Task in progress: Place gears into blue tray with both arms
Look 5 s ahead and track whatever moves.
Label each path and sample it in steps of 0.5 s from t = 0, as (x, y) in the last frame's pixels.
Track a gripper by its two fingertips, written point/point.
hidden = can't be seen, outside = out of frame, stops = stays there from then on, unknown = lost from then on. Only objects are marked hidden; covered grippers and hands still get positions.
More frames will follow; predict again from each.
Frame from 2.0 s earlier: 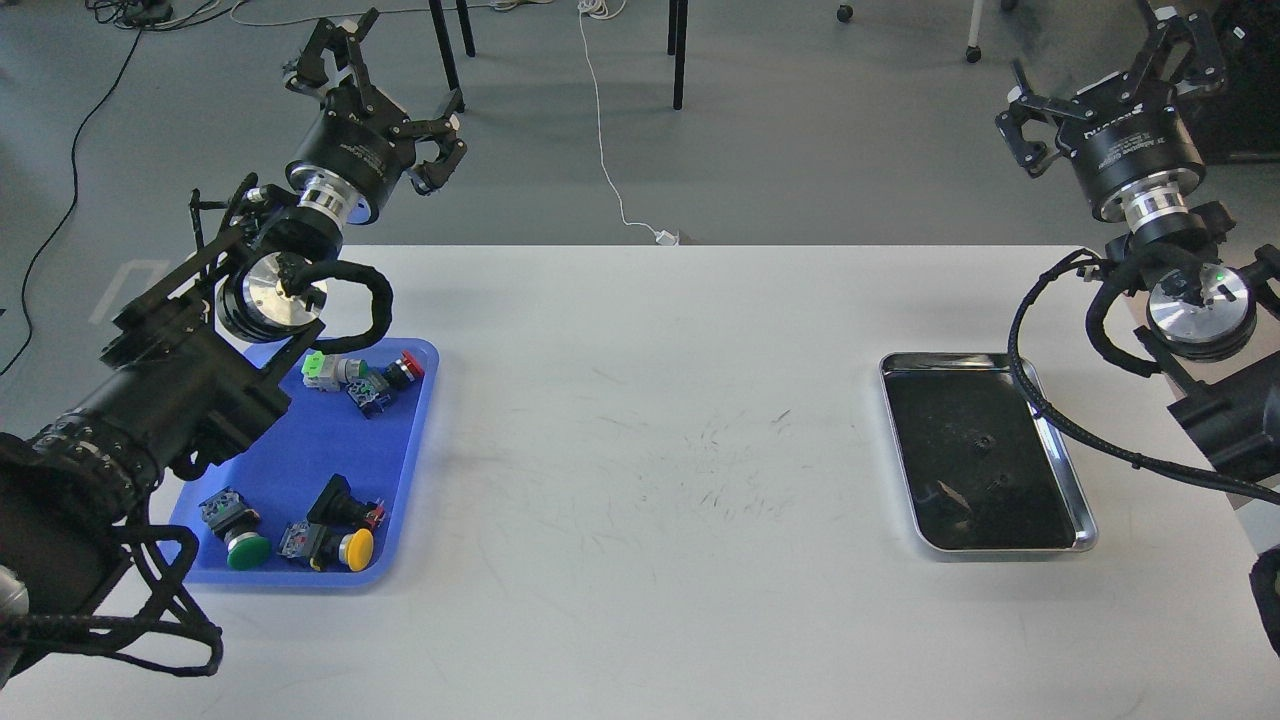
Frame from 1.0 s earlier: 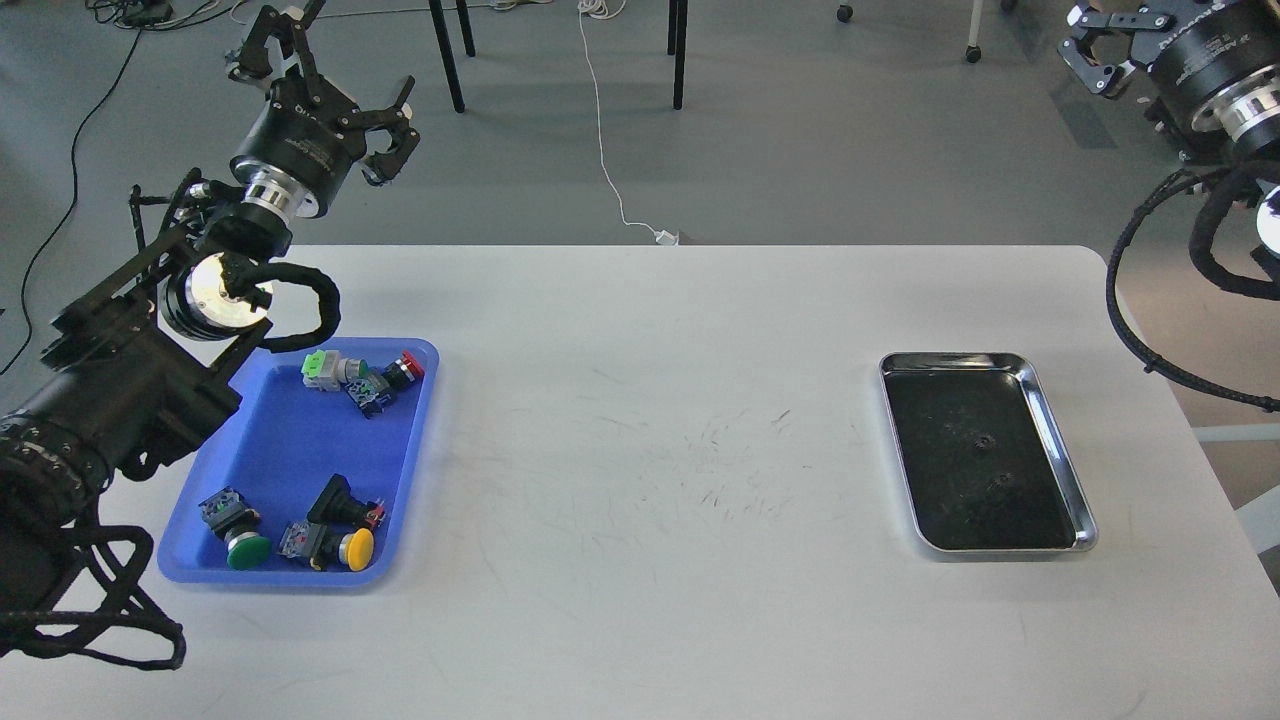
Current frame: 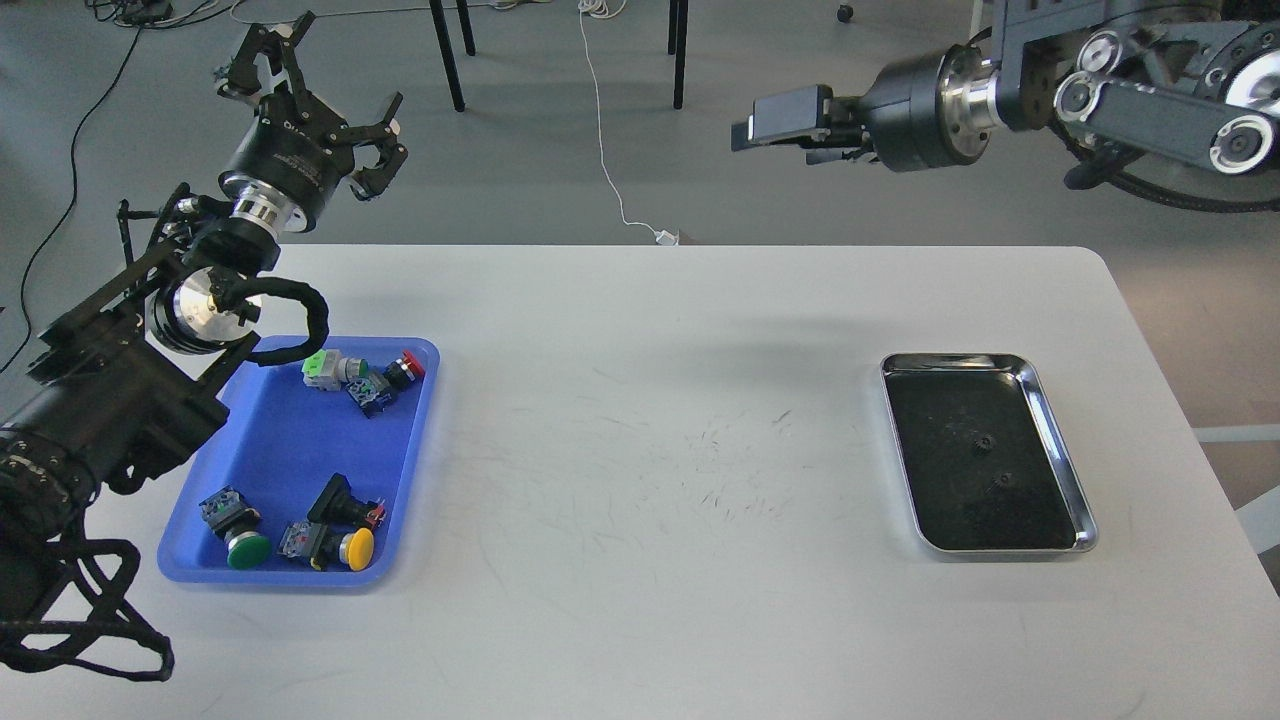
small black gear: (1004, 478) (1004, 478) (1004, 478) (1004, 478) hidden hidden (977, 464) (757, 458) (647, 519) stops
robot's left gripper: (307, 26)/(389, 96) (290, 38)/(373, 107) (291, 41)/(373, 111) (297, 49)/(378, 118) (301, 51)/(382, 119) (294, 55)/(375, 123) (290, 55)/(371, 123) (291, 54)/(372, 123) (274, 54)/(355, 122) (263, 51)/(345, 120) (275, 46)/(349, 125)
robot's right gripper: (739, 137)/(807, 152) (904, 405)/(943, 362) (1010, 483)/(1045, 445) (1003, 500)/(1033, 468) (983, 491)/(1008, 463) (994, 495)/(1008, 479) (981, 474)/(989, 466) (747, 460)/(754, 451) (643, 524)/(650, 513) (639, 525)/(667, 484) (712, 241)/(764, 240)

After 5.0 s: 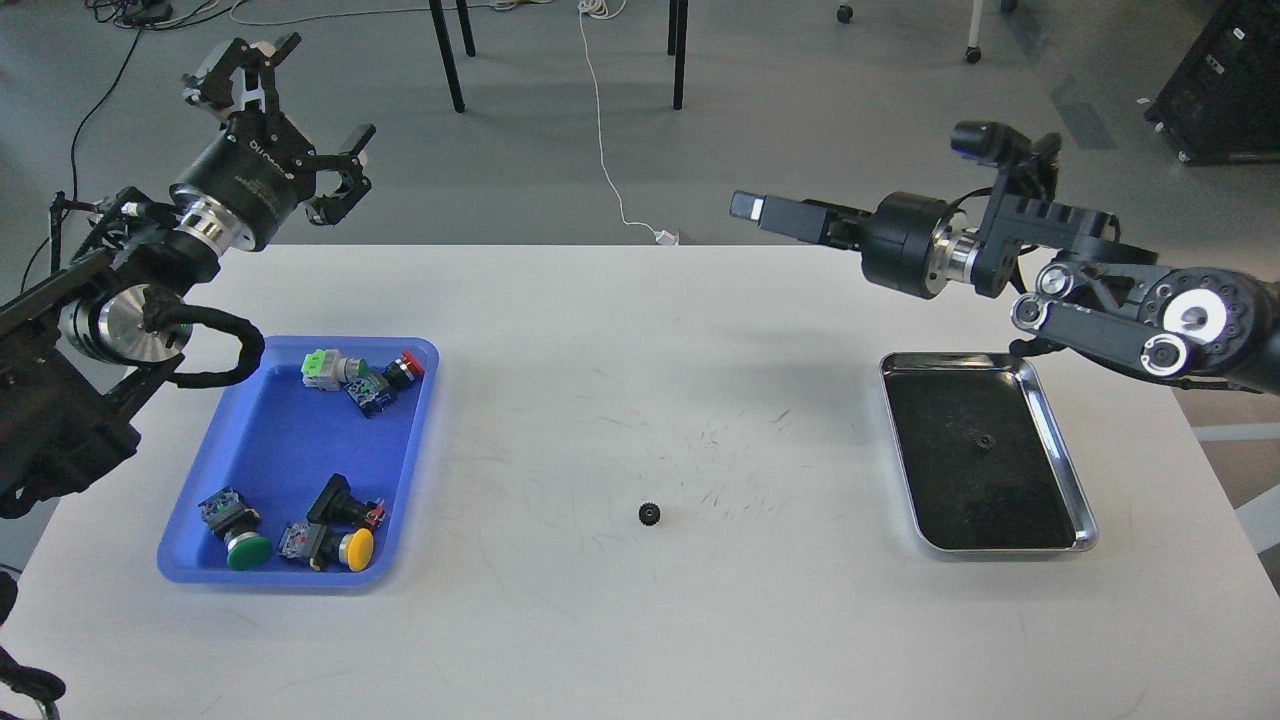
small black gear: (650, 514) (650, 514) (650, 514) (650, 514) (650, 514) (646, 511) (569, 485) (351, 420) (298, 435) (288, 448) (288, 448)
robot's left gripper: (280, 46)/(353, 125) (509, 101)/(501, 172) (688, 401)/(640, 359) (707, 574)/(683, 514) (679, 534)/(651, 485) (659, 511)/(648, 494) (626, 463)/(621, 456) (353, 405)/(345, 399) (310, 452)/(280, 435) (339, 358)/(280, 348) (293, 17)/(345, 108)
robot's right gripper: (719, 231)/(770, 232) (1007, 4)/(971, 94) (1189, 99)/(1087, 174) (1149, 213)/(1048, 270) (1126, 239)/(1029, 296) (1132, 229)/(1032, 286) (1140, 221)/(1038, 278) (1152, 211)/(1047, 269) (1148, 195)/(1042, 254) (1202, 152)/(1088, 219) outside/(1206, 59)

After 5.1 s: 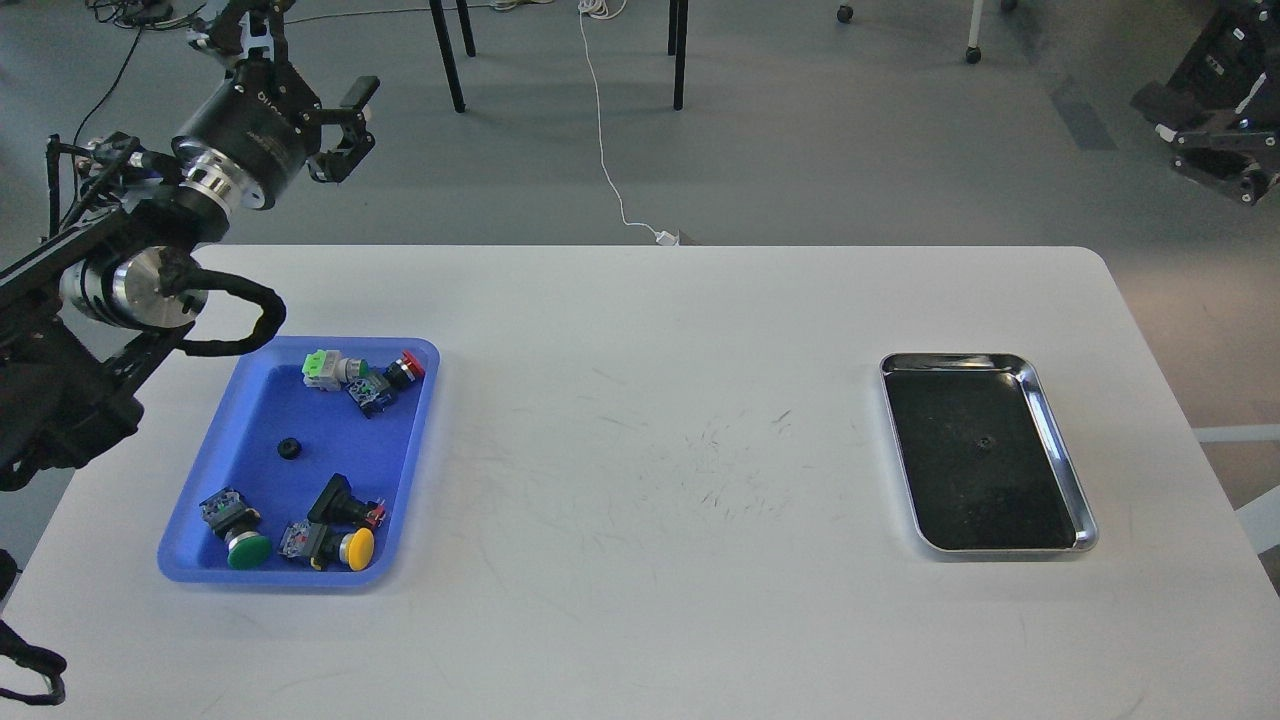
small black gear: (984, 442) (984, 442) (984, 442) hidden hidden hidden (914, 394) (772, 397) (642, 447) (625, 480) (618, 494)
robot's left gripper: outside/(362, 82) (330, 18)/(409, 92) (321, 19)/(402, 92) (302, 23)/(384, 96) (298, 29)/(380, 101) (295, 30)/(376, 102) (286, 26)/(368, 100) (272, 12)/(357, 88) (253, 7)/(340, 83) outside/(322, 69) outside/(328, 70)
robot's right gripper: outside/(1156, 81) (915, 188)/(953, 226) (958, 404)/(1010, 377) (962, 441)/(1002, 414) (962, 451)/(994, 429) (964, 452)/(982, 440) (963, 452)/(975, 443) (785, 378)/(796, 370) (627, 477)/(636, 466) (612, 496)/(634, 473) (634, 278)/(684, 278)

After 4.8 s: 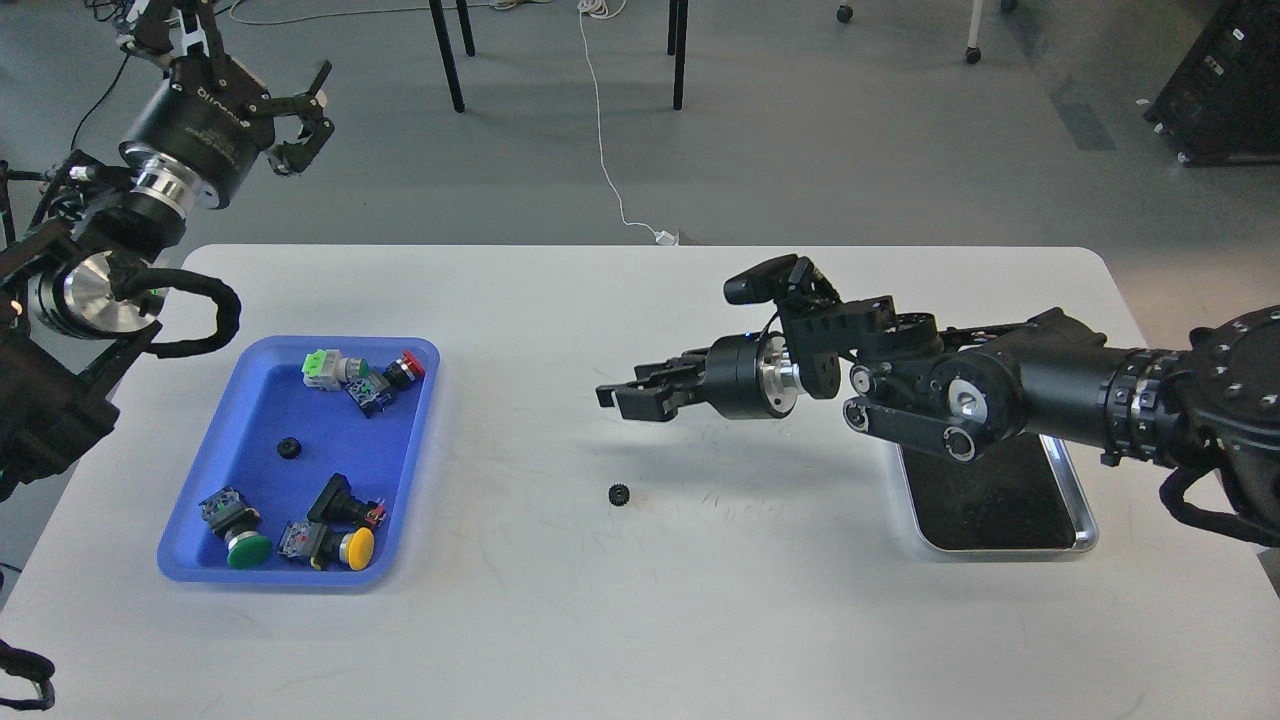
small black gear: (618, 494) (618, 494) (618, 494) (618, 494) (618, 494) (618, 494) (602, 461) (424, 408) (350, 426) (335, 444) (336, 446)
robot's left gripper: outside/(316, 62) outside/(401, 91) (591, 215)/(560, 256) (664, 460)/(621, 419) (656, 511)/(632, 467) (626, 504)/(610, 479) (609, 475)/(605, 470) (443, 390)/(438, 384) (332, 440)/(323, 432) (358, 460)/(318, 425) (363, 198)/(325, 233)
robot's right gripper: (601, 405)/(648, 378) (847, 119)/(863, 174) (1115, 73)/(1041, 156) (1138, 200)/(1052, 263) (1130, 210)/(1043, 274) (1134, 201)/(1045, 265) (1141, 200)/(1052, 264) (1157, 187)/(1065, 252) (1190, 176)/(1094, 243) (1198, 170)/(1100, 237) (1241, 90)/(1126, 164)

